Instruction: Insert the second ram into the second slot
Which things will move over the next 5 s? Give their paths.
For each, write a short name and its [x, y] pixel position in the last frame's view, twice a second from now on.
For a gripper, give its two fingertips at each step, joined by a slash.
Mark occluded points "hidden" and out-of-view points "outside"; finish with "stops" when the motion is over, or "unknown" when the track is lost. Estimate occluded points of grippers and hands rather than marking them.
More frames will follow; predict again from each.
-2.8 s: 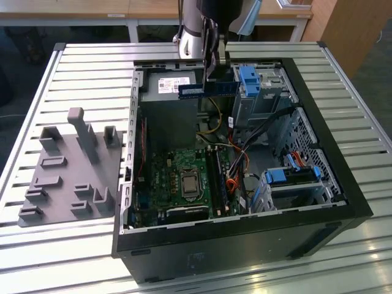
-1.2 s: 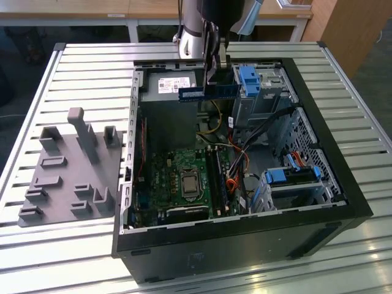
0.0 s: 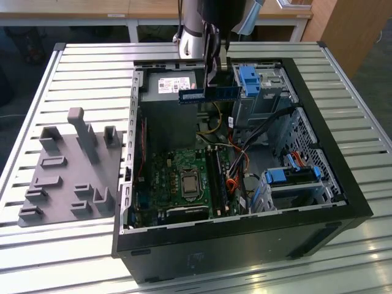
blue RAM stick: [209, 95] [210, 96] [210, 97] [210, 98] [210, 98] [210, 99] [211, 99] [211, 100] [211, 101] [211, 103] [211, 106]
black robot gripper: [210, 96]/[209, 92] [211, 96]/[210, 93] [211, 97]/[210, 94] [211, 98]/[210, 95] [211, 99]/[211, 96] [211, 100]/[211, 97] [211, 100]/[211, 97] [211, 101]/[212, 98] [211, 102]/[212, 99] [211, 104]/[212, 101] [211, 107]/[212, 104]

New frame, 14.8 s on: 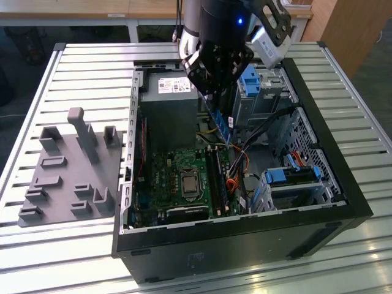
blue RAM stick: [215, 112] [215, 112] [215, 113] [215, 114] [215, 115] [215, 117] [215, 119] [215, 120] [215, 121] stops
black robot gripper: [212, 111]/[217, 110] [212, 111]/[217, 110] [212, 112]/[217, 111] [212, 113]/[217, 112] [213, 114]/[217, 113] [213, 116]/[217, 115] [213, 118]/[217, 117] [213, 119]/[217, 118] [213, 120]/[217, 120] stops

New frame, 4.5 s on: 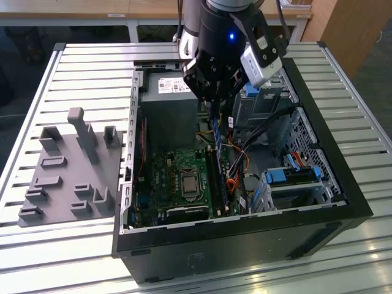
blue RAM stick: [215, 123] [215, 123] [215, 124] [215, 125] [215, 126] [215, 127] [215, 127] [215, 128] stops

